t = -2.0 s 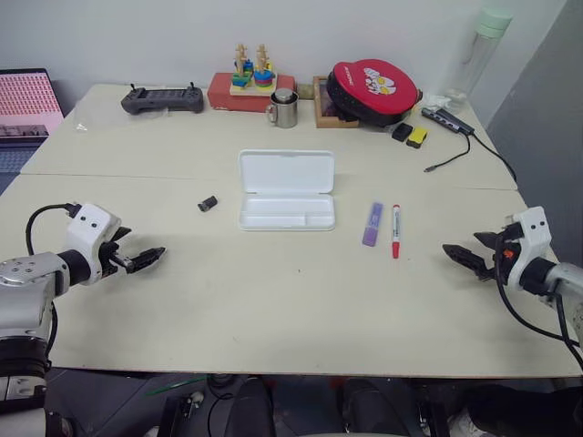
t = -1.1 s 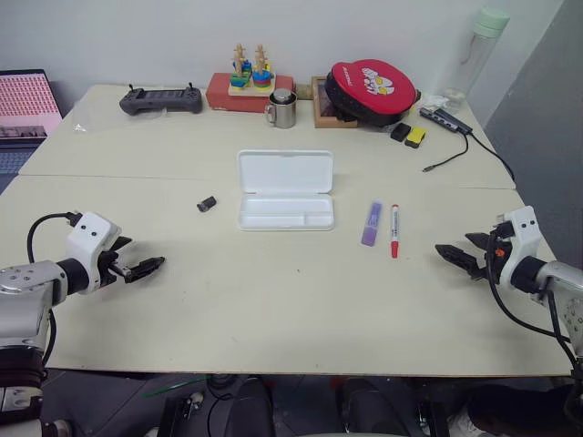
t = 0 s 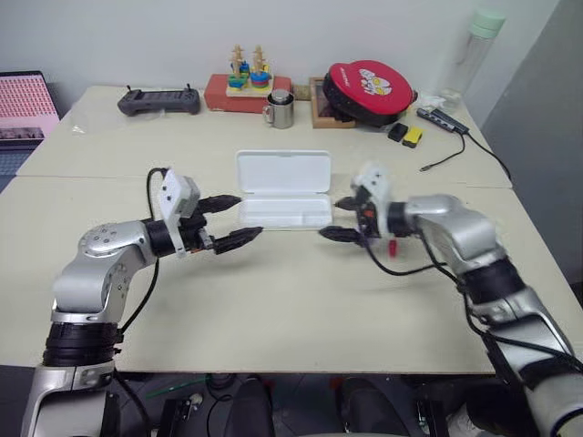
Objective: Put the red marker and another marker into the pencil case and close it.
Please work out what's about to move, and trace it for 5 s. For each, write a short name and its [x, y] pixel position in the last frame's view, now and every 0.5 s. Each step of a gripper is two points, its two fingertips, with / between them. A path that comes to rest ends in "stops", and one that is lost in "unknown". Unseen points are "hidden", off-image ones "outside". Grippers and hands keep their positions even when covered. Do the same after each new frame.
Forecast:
white pencil case: [286, 190] [288, 190] [289, 195] [286, 208] [283, 221] [277, 223] stops
red and white marker: [395, 231] [395, 231] [395, 231] [395, 231] [395, 231] [395, 231] [395, 231] [395, 231] [349, 213] [302, 194] [277, 233]
left gripper: [263, 229]/[242, 199] [263, 220]/[240, 192] [254, 217]/[229, 190] [261, 223]/[238, 193] [267, 229]/[247, 196] [312, 232]/[295, 197] [318, 229]/[304, 193] [320, 228]/[305, 192] [276, 234]/[256, 205] [233, 240]/[208, 218] [216, 235]/[185, 213]
right gripper: [319, 232]/[334, 204] [305, 233]/[313, 214] [309, 232]/[313, 221] [309, 232]/[315, 213] [310, 232]/[318, 205] [385, 212]/[418, 202] [382, 229]/[406, 225] [388, 236]/[402, 233] [348, 219]/[357, 213] [308, 203]/[312, 194] [283, 237]/[285, 228]

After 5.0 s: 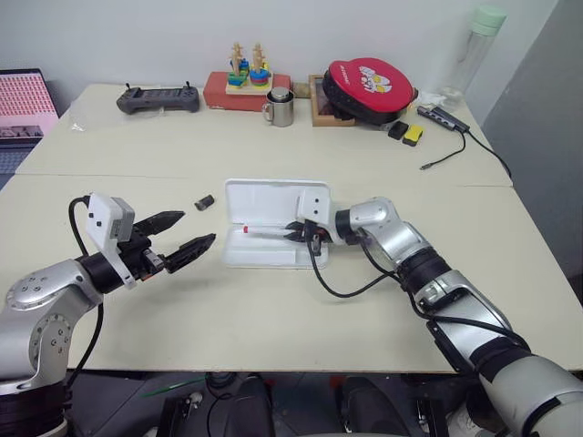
purple highlighter: hidden [373, 224] [372, 223] [371, 221] [379, 187] [388, 153] [262, 238] [267, 250] stops
left gripper: [216, 235]/[185, 213] [215, 222]/[183, 202] [258, 223]/[232, 198] [305, 229]/[286, 197] [293, 227]/[273, 195] [281, 224]/[260, 193] [220, 261]/[193, 239] [208, 257]/[179, 234] [203, 233]/[169, 214] [213, 208]/[181, 196] [224, 206]/[197, 196]
right gripper: [283, 237]/[285, 228] [280, 241]/[283, 214] [314, 229]/[329, 210] [357, 222]/[383, 220] [369, 193]/[390, 191] [381, 165]/[397, 161] [263, 249]/[268, 231] [263, 255]/[268, 232] [252, 246]/[261, 209] [261, 202]/[284, 166] [267, 191]/[295, 155]

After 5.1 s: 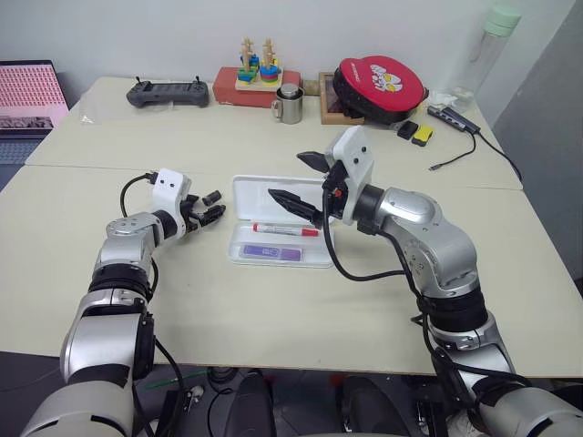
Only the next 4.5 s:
white pencil case: [277, 223] [277, 223] [277, 223] [277, 223] [277, 223] [277, 223] [277, 223] [276, 227] [273, 236] [270, 245]
small black eraser: [211, 198] [244, 200] [286, 202] [322, 241] [317, 250] [312, 258] [312, 258] [312, 258] hidden hidden
left gripper: [226, 207]/[200, 197] [253, 207]/[235, 199] [288, 209]/[277, 203] [319, 245]/[313, 239] [317, 254]/[312, 245] [312, 254]/[303, 234] [276, 220]/[257, 193] [238, 202]/[213, 178] [242, 210]/[219, 185] [246, 218]/[224, 192]
right gripper: [268, 190]/[296, 155] [290, 206]/[316, 170] [316, 226]/[339, 189] [340, 250]/[360, 211] [338, 253]/[359, 215] [330, 239]/[352, 202] [304, 186]/[319, 162] [292, 171]/[298, 163] [286, 207]/[290, 200] [281, 242]/[283, 237]

